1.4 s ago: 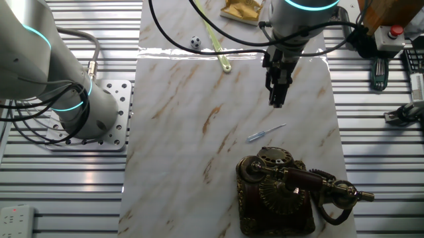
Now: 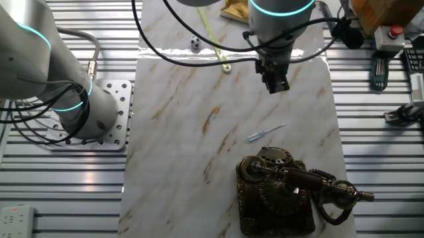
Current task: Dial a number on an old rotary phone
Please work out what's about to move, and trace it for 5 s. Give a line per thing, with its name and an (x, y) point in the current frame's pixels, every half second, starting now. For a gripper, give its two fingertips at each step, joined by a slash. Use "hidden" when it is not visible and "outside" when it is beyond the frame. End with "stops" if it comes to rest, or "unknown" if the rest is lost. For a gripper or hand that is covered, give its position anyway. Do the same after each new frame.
gripper: (270, 85)/(271, 88) (270, 86)/(270, 86) (270, 86)/(270, 86) (269, 86)/(269, 86) (269, 86)/(269, 86) (262, 89)/(262, 89) (259, 90)/(259, 90) (253, 95)/(253, 95) (249, 108)/(249, 108) (247, 121)/(247, 121) (249, 124)/(249, 124)

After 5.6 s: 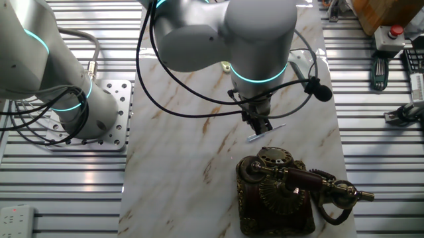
gripper: (254, 125)/(254, 125) (255, 126)/(255, 126) (255, 126)/(255, 126) (255, 126)/(255, 126) (254, 127)/(254, 127) (254, 130)/(254, 130) (253, 132)/(253, 132) (256, 133)/(256, 133) (259, 134)/(259, 134) stops

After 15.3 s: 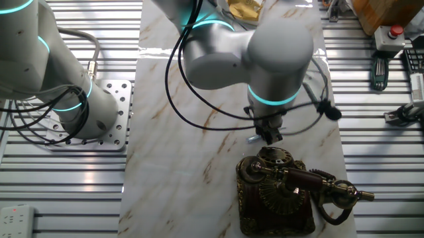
small blue-handled screwdriver: (266, 135) (266, 133) (266, 134) (266, 132) (265, 129) (265, 126) (266, 125) (265, 124) (259, 123) (249, 127) (246, 129)
gripper: (263, 133)/(264, 136) (263, 131)/(264, 134) (265, 133)/(266, 135) (266, 132)/(267, 134) (266, 129)/(267, 131) (266, 125)/(267, 128) (267, 125)/(268, 127) (267, 123)/(268, 125) (260, 122)/(261, 124) (248, 127)/(249, 129) (244, 129)/(246, 131)

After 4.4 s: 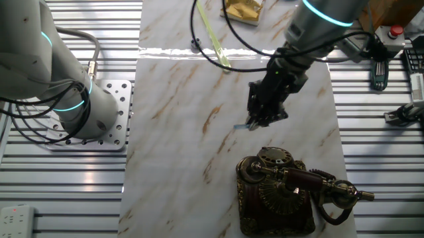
small blue-handled screwdriver: (250, 126) (247, 128) (244, 131) (242, 132) (243, 133) (244, 134) (246, 135) (247, 136) (247, 138) (247, 141) (247, 144)
gripper: (249, 126)/(251, 128) (244, 129)/(246, 131) (243, 130)/(245, 132) (243, 131)/(245, 133) (242, 132)/(244, 133) (243, 133)/(245, 135) (246, 133)/(248, 135) (247, 134)/(248, 136) (247, 136)/(249, 137) (247, 139)/(249, 141) (247, 142)/(249, 144)

